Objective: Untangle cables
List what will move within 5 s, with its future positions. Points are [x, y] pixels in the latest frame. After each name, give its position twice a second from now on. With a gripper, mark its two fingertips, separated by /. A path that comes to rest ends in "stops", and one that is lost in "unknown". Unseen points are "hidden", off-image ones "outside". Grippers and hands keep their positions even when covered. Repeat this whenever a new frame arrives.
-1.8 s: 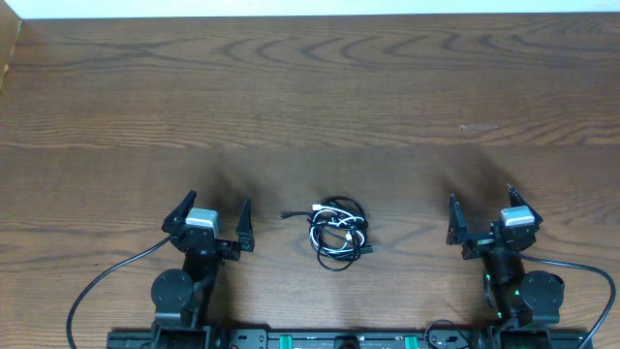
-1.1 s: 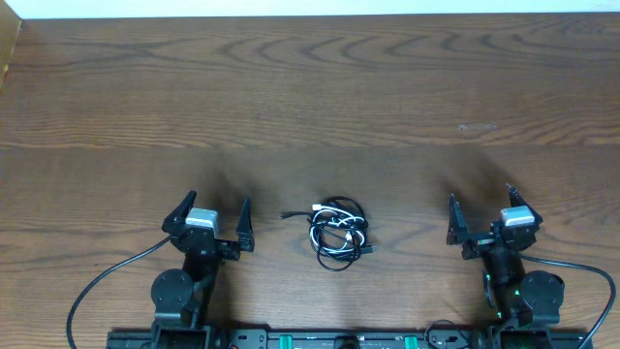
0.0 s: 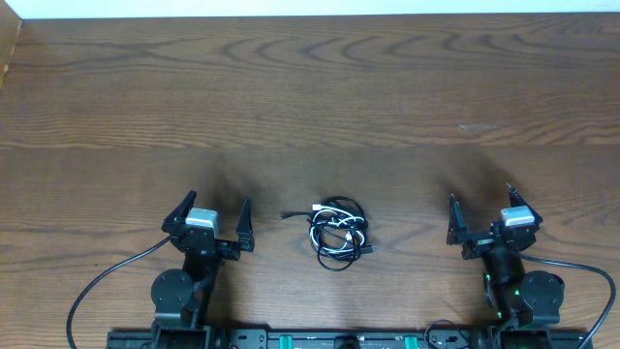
robot's left gripper: [196, 196]/[247, 206] [196, 196]/[247, 206] [196, 196]/[247, 206] [196, 196]/[247, 206] [196, 196]/[247, 206] [196, 197]/[247, 205] [195, 201]/[246, 208] [191, 190]/[243, 195] [193, 171]/[245, 171] [216, 159]/[265, 159] [230, 167]/[273, 166]

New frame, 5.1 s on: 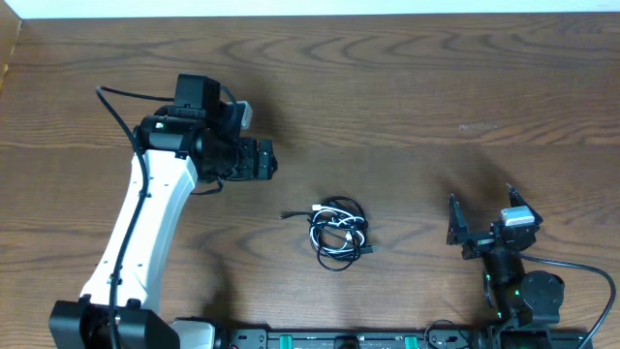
black cable: [337, 233] [337, 233] [337, 233] [337, 233] [337, 233] [336, 236] [335, 188] [329, 143] [317, 126] [317, 114] [365, 126]
white cable: [336, 228] [336, 228] [336, 228] [336, 228] [336, 228] [336, 230] hidden hidden hidden [310, 120] [356, 131]
robot's left gripper: [237, 168]/[278, 168] [288, 186]/[329, 206] [316, 175]/[341, 218] [336, 190]/[348, 236] [357, 213]/[360, 256] [363, 233]/[363, 239] [364, 210]/[364, 212] [344, 126]/[345, 128] [295, 94]/[297, 95] [302, 97]/[305, 97] [355, 104]/[357, 105]
robot's right gripper: [452, 198]/[505, 190] [452, 198]/[505, 190] [452, 198]/[505, 190] [452, 198]/[505, 190] [452, 198]/[505, 190] [452, 198]/[505, 190] [452, 198]/[505, 190] [452, 198]/[505, 190] [452, 198]/[505, 190] [451, 194]/[506, 183] [451, 186]/[504, 172]

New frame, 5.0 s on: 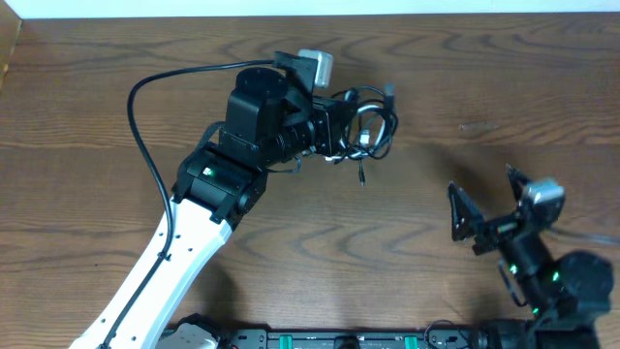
black cable: [365, 126] [354, 118] [358, 126] [359, 128] [354, 129] [358, 130] [361, 131] [362, 132] [360, 136] [360, 141] [378, 151]
white cable: [356, 131] [338, 119] [342, 124] [344, 124] [343, 118] [348, 117] [344, 112] [335, 111] [321, 116] [307, 119] [314, 118]
robot's left gripper: [355, 104]/[357, 105] [337, 95]/[338, 96] [340, 101]/[341, 102] [341, 98]/[342, 99] [339, 88]/[340, 89] [352, 94]/[353, 95] [339, 86]/[340, 87] [339, 86]/[340, 87] [324, 90]/[325, 91] [299, 92]/[300, 93] [249, 89]/[250, 89]
robot's right gripper: [451, 186]/[504, 172] [423, 167]/[463, 133] [408, 135]/[432, 116] [380, 148]/[396, 117] [370, 165]/[379, 125] [366, 159]/[369, 140] [380, 144]/[380, 144] [389, 140]/[389, 140] [398, 139]/[398, 139] [415, 142]/[415, 142] [453, 143]/[453, 143]

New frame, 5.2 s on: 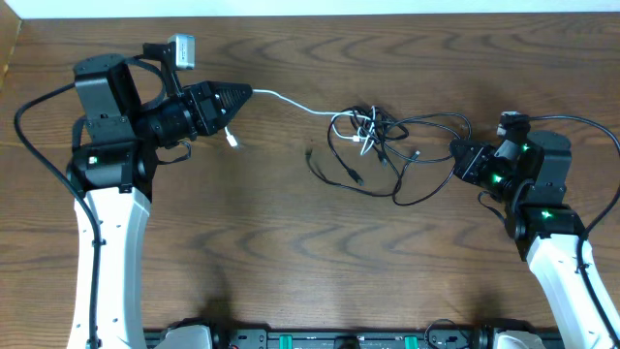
black cable: [386, 155] [370, 174] [360, 178] [360, 178] [360, 178] [360, 178] [362, 178] [364, 177] [364, 177] [364, 177] [361, 186]
white cable: [317, 117] [309, 132] [295, 143] [307, 156] [319, 169] [322, 172] [325, 171] [327, 171] stops
robot's left gripper: [249, 89]/[250, 89] [249, 92]/[250, 92] [257, 108]/[258, 108] [282, 131]/[309, 134] [313, 148]/[341, 148] [315, 162]/[342, 158] [325, 168]/[349, 165] [328, 167]/[349, 163] [325, 147]/[357, 140] [326, 157]/[357, 152] [344, 161]/[345, 161]
robot's right gripper: [453, 143]/[453, 143] [447, 140]/[460, 146] [437, 135]/[465, 147] stops

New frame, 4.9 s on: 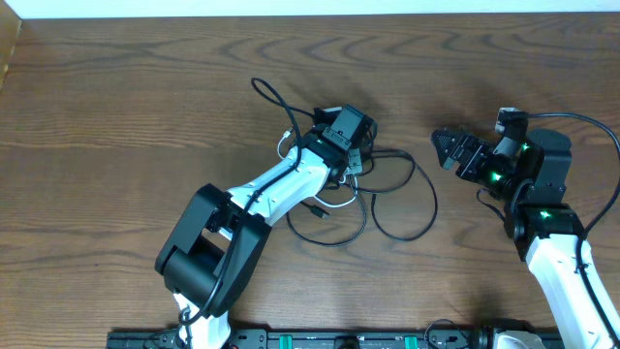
black cable: [359, 186] [368, 184] [366, 194] [369, 200] [376, 219] [378, 228] [378, 235] [372, 236] [362, 233] stops
white cable: [322, 173] [360, 145] [355, 166] [368, 159] [380, 189] [387, 197] [393, 198] [382, 192] [360, 183] [347, 177] [356, 179]
robot's left gripper: [341, 162]/[342, 162] [369, 133]/[371, 134] [367, 145]/[368, 147] [379, 156]/[380, 158] [399, 194]/[399, 196] [404, 203]/[404, 206] [407, 205]/[407, 208] [368, 179]/[369, 181] [350, 163]/[351, 165] stops
robot's right gripper: [434, 133]/[463, 144] [427, 131]/[456, 135] [411, 142]/[436, 129] [405, 147]/[426, 130] [409, 143]/[432, 130] [401, 146]/[426, 131] [417, 142]/[417, 142] [498, 186]/[498, 186] [477, 147]/[480, 148] [425, 153]/[439, 144] [401, 173]/[413, 146]

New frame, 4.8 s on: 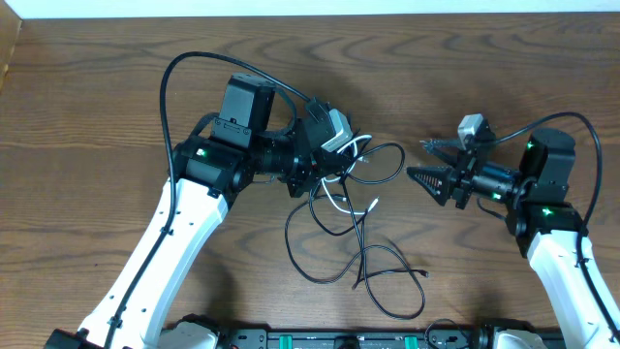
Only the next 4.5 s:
black cable: [356, 231] [365, 237] [368, 242] [369, 242] [369, 240] [369, 239] [368, 237] [371, 232] [376, 228] [379, 225]
white cable: [348, 175] [368, 183] [376, 194] [375, 196] [374, 193] [374, 192] [374, 190] [378, 182] [383, 173] [388, 166]
robot's left gripper: [352, 161]/[352, 163] [374, 180]/[374, 182] [381, 195]/[381, 197] [383, 198]/[383, 200] [380, 194]/[381, 196] [383, 197]/[383, 199] [375, 190]/[375, 192] [361, 168]/[371, 197] [350, 158]/[367, 195] [317, 145]/[346, 188]
robot's right gripper: [408, 169]/[422, 147] [385, 183]/[394, 151] [380, 178]/[386, 152] [383, 163]/[383, 163] [383, 164]/[387, 152] [382, 162]/[382, 162] [384, 154]/[384, 154] [386, 148]/[386, 148] [397, 143]/[397, 143] [411, 137]/[411, 137]

